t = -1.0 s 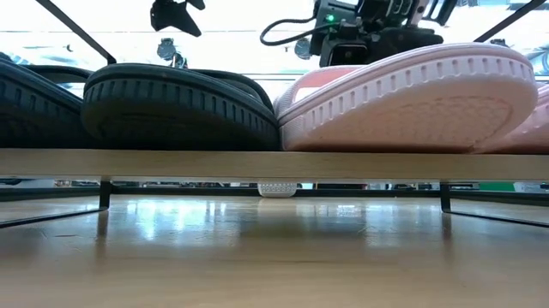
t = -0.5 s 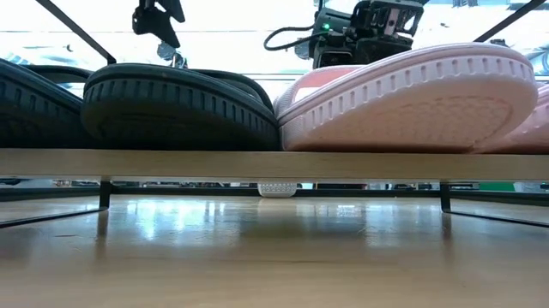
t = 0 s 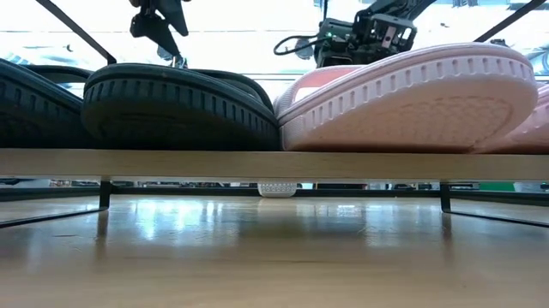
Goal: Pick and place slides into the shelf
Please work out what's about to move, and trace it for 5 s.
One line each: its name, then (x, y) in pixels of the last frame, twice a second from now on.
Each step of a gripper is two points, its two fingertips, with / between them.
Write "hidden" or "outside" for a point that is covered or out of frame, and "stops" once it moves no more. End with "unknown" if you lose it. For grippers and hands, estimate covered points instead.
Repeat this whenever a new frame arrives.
robot's left gripper: (177, 55)/(186, 37) (165, 63)/(175, 47) (166, 64)/(180, 54) outside outside outside outside (10, 2)/outside outside outside outside
robot's right gripper: (353, 121)/(347, 142) (352, 141)/(350, 156) (349, 94)/(349, 106) outside outside outside (430, 5)/(430, 6) (422, 48)/(422, 49) (437, 22)/(437, 22) (441, 15)/(440, 15) (440, 15)/(440, 16)

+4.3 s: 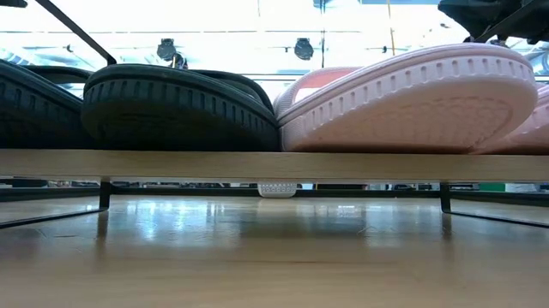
robot's left gripper: (25, 6)/outside outside outside outside outside (124, 8)/outside (132, 38)/(112, 4) (133, 56)/(117, 27) (136, 64)/(121, 36) (137, 83)/(121, 52) (136, 83)/(119, 51)
robot's right gripper: (439, 16)/(439, 17) (441, 15)/(440, 16) (441, 11)/(441, 12) (439, 14)/(438, 14) (439, 14)/(439, 14) (439, 13)/(439, 14) (438, 20)/(438, 20) (441, 17)/(441, 17) (427, 50)/(427, 51) (426, 60)/(425, 61) (426, 60)/(425, 61)

